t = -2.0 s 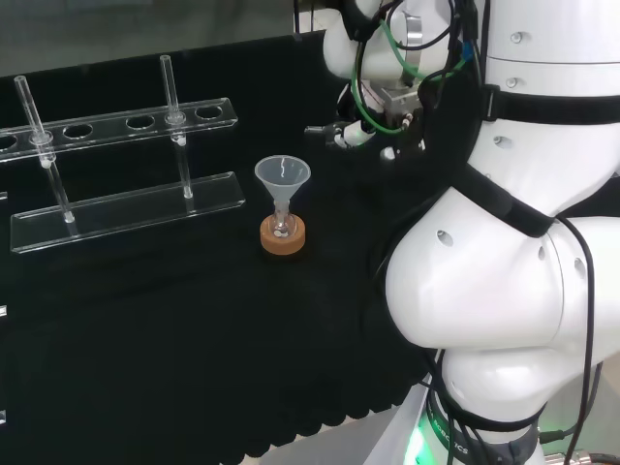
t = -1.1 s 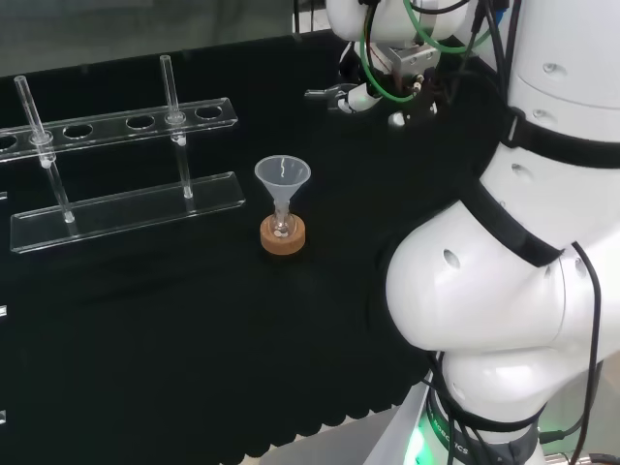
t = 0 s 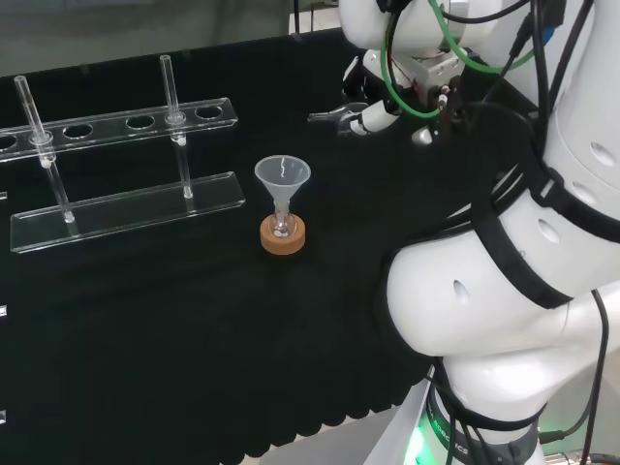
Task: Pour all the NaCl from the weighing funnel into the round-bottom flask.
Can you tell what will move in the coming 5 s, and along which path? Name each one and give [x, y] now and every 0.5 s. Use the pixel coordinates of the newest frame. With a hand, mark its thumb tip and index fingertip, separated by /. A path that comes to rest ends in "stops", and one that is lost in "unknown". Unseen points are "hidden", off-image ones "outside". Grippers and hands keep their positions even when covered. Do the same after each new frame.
clear glass weighing funnel: [341, 113] [334, 126] [330, 130] [327, 130] [324, 130] [322, 131] [321, 132] [317, 132] [313, 133] stops
robot hand: [353, 127]/[350, 103] [348, 139]/[344, 114] [345, 142]/[339, 117] [341, 140]/[334, 116] [338, 139]/[329, 115] [336, 139]/[326, 116] [335, 139]/[323, 116] [332, 141]/[318, 117] [328, 142]/[313, 119] [325, 143]/[308, 120] [326, 143]/[308, 120]

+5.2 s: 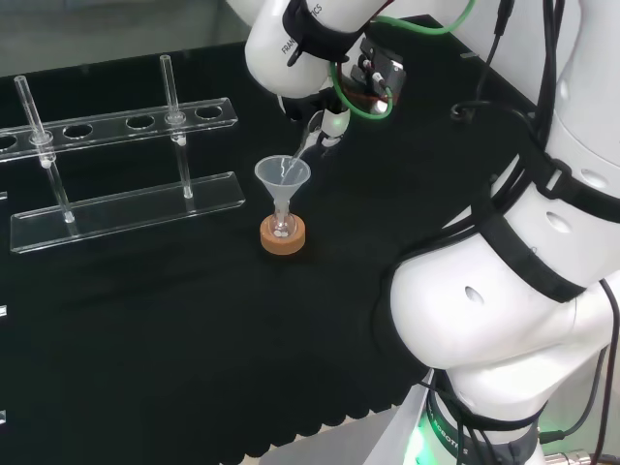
robot's hand: [316, 133] [318, 132] [319, 128] [315, 130] [313, 127] [314, 125] [318, 123] [316, 120] stops

